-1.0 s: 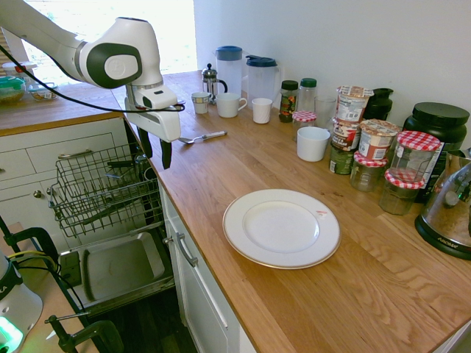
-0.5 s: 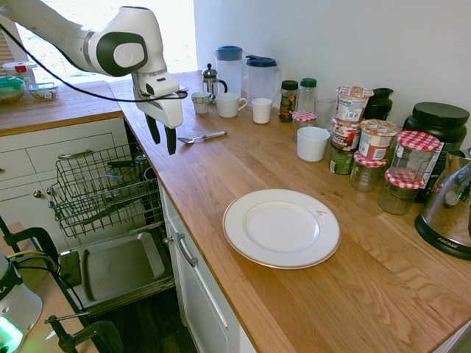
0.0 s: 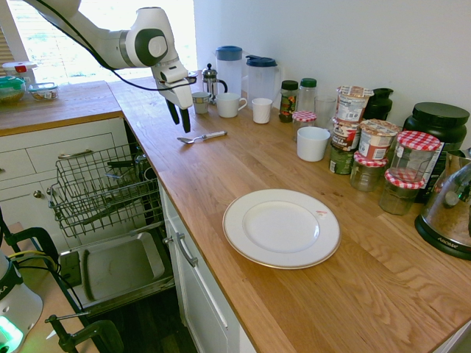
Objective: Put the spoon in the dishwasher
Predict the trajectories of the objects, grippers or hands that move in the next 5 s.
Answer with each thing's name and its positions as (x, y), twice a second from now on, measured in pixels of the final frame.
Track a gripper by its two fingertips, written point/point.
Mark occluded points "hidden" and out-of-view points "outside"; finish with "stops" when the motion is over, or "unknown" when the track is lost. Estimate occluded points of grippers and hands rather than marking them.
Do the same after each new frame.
metal spoon with white handle: (202, 138) (202, 138) (202, 138) (202, 138) (202, 138) (201, 136) (200, 133) (180, 124) (132, 128) (110, 139) (96, 170)
gripper: (189, 131)/(180, 124) (207, 136)/(197, 129) (206, 141)/(196, 134) (204, 143)/(194, 136) (203, 143)/(195, 137) (203, 143)/(198, 139) (200, 139)/(199, 139) (176, 122)/(176, 122) (136, 127)/(136, 127) (102, 138)/(102, 138) (85, 173)/(85, 173)

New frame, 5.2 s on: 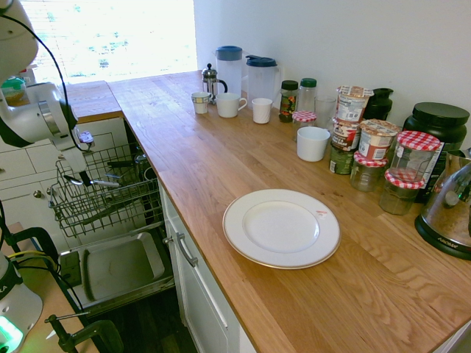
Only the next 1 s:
metal spoon with white handle: (91, 182) (99, 201) (100, 205)
gripper: (88, 187)/(88, 187) (96, 202)/(96, 202) (97, 206)/(97, 206)

